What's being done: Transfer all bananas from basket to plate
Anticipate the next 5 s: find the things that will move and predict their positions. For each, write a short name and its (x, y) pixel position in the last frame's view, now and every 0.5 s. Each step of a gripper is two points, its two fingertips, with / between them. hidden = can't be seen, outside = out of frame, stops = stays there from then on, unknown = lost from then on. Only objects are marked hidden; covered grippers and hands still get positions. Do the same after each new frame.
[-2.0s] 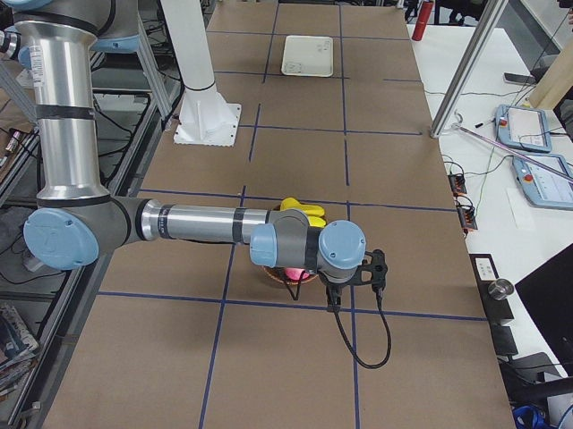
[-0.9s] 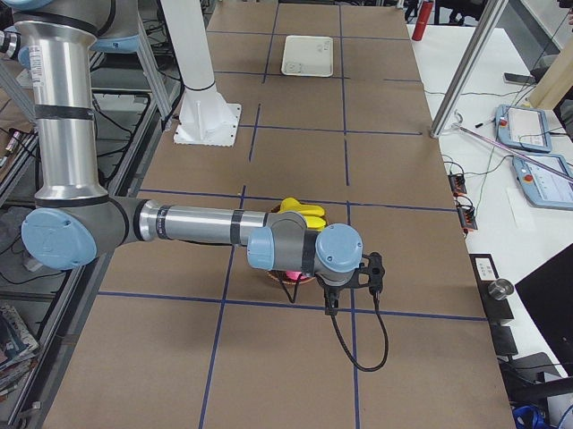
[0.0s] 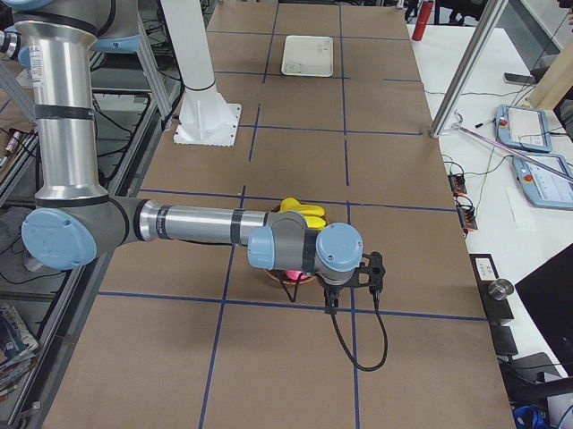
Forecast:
robot's right gripper: (331, 268)/(330, 302) (340, 239)/(344, 270) (341, 200)/(349, 225) (322, 179)/(325, 201) (301, 183)/(304, 201) (295, 193)/(299, 208) (293, 200)/(297, 213) (292, 205)/(296, 215) stops

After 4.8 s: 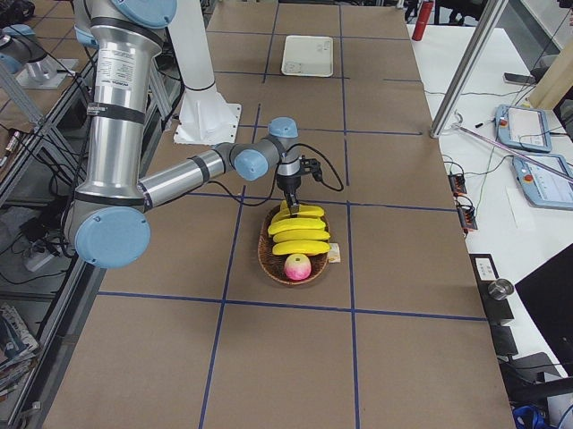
yellow banana: (299, 212) (298, 206) (300, 170) (302, 130) (301, 102) (298, 85) (296, 81) (295, 76) (295, 74) stops
robot's left gripper: outside outside outside outside (333, 10)/(334, 13) (340, 38)/(344, 37) (330, 60)/(339, 52) (305, 69)/(312, 59) (294, 75)/(301, 66) (292, 79)/(298, 70) (294, 78)/(298, 72)
robot's right gripper: (291, 209)/(294, 217) (292, 203)/(294, 211) (292, 176)/(295, 184) (298, 126)/(300, 136) (297, 95)/(298, 104) (289, 80)/(289, 90) (286, 74)/(286, 83) (286, 70)/(287, 80) stops

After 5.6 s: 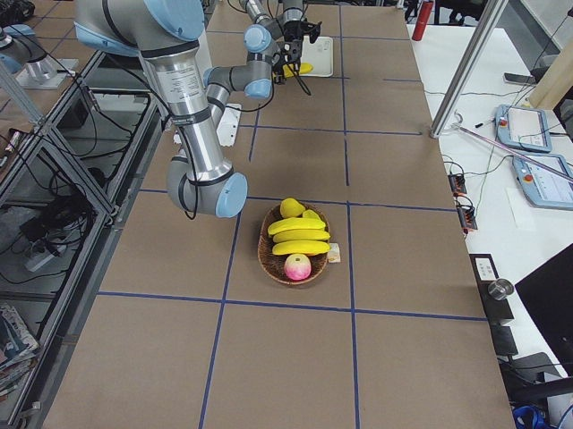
yellow banana: (295, 70) (301, 68) (306, 66) (311, 59) (313, 45) (314, 36) (314, 37) (314, 39) stops
robot's left gripper: (295, 76)/(297, 72) (298, 76)/(300, 73) (311, 76)/(313, 75) (313, 61)/(315, 62) (316, 44)/(317, 47) (319, 37)/(320, 40) (318, 37)/(319, 41) (317, 34)/(320, 41) (322, 31)/(325, 38) (325, 27)/(328, 32) (321, 39)/(324, 43)
robot's right gripper: (284, 63)/(285, 80) (283, 57)/(284, 80) (283, 54)/(284, 77) (289, 57)/(290, 80) (294, 64)/(295, 87) (300, 81)/(300, 103) (302, 84)/(302, 106) (303, 88)/(302, 110) (310, 114)/(309, 137) (303, 152)/(304, 174) (290, 193)/(292, 216)

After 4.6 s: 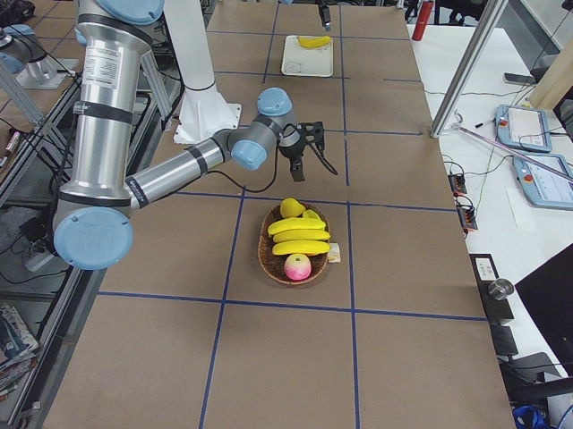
yellow banana: (296, 224) (296, 224) (296, 224) (296, 224) (296, 224) (296, 224) (296, 224) (295, 213) (299, 181) (304, 137) (310, 94)
robot's left gripper: (325, 28)/(328, 32) (320, 40)/(323, 44) (319, 42)/(322, 46) (319, 42)/(322, 46) (319, 42)/(323, 46) (319, 42)/(322, 46) (319, 42)/(322, 46) (319, 42)/(322, 46) (320, 43)/(322, 47) (321, 50)/(325, 52) (318, 56)/(323, 54)
robot's right gripper: (301, 157)/(302, 179) (289, 197)/(291, 220) (287, 209)/(289, 232) (286, 210)/(288, 233) (285, 210)/(286, 232) (285, 214)/(286, 233) (284, 219)/(285, 228) (284, 212)/(284, 222) (289, 176)/(290, 187) (305, 121)/(306, 131) (296, 91)/(297, 99)

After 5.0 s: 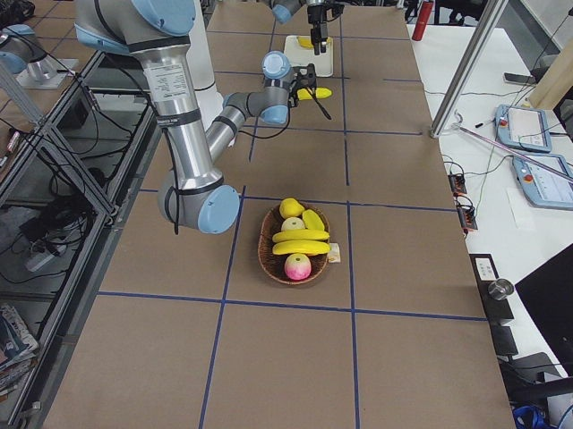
yellow banana: (310, 94) (307, 83) (304, 72) (302, 72) (301, 72) (304, 72) (308, 68) (312, 55) (316, 41) stops
robot's left gripper: (318, 56)/(324, 54) (303, 74)/(308, 71) (302, 78)/(307, 74) (303, 80)/(307, 77) (303, 79)/(305, 78) (305, 79)/(307, 78) (315, 75)/(317, 76) (316, 58)/(318, 62) (320, 41)/(322, 45) stops
robot's right gripper: (296, 91)/(297, 100) (291, 74)/(292, 83) (289, 70)/(290, 79) (288, 70)/(289, 79) (287, 69)/(289, 79) (287, 61)/(289, 83) (289, 66)/(291, 88) (298, 77)/(298, 98) (299, 89)/(299, 110) (296, 99)/(297, 120) (297, 100)/(297, 121)

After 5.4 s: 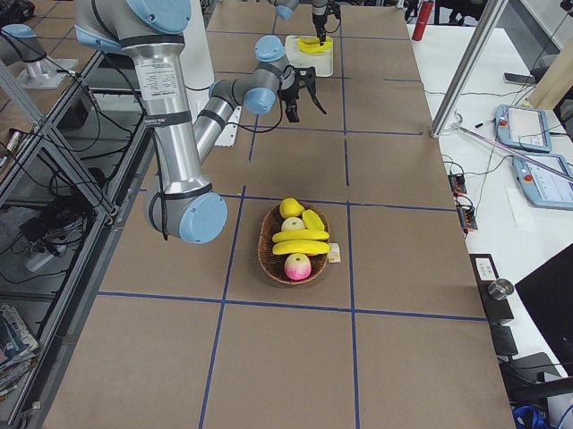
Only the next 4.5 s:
robot's left gripper: (319, 39)/(322, 45) (320, 36)/(324, 46) (324, 39)/(328, 46) (318, 57)/(323, 61) (315, 62)/(321, 66) stops
robot's right gripper: (297, 100)/(297, 121) (299, 106)/(299, 127) (299, 141)/(301, 161) (298, 179)/(304, 202) (300, 213)/(305, 239) (288, 227)/(292, 250) (281, 236)/(284, 256) (282, 240)/(284, 256) (284, 240)/(287, 254) (288, 241)/(291, 255)

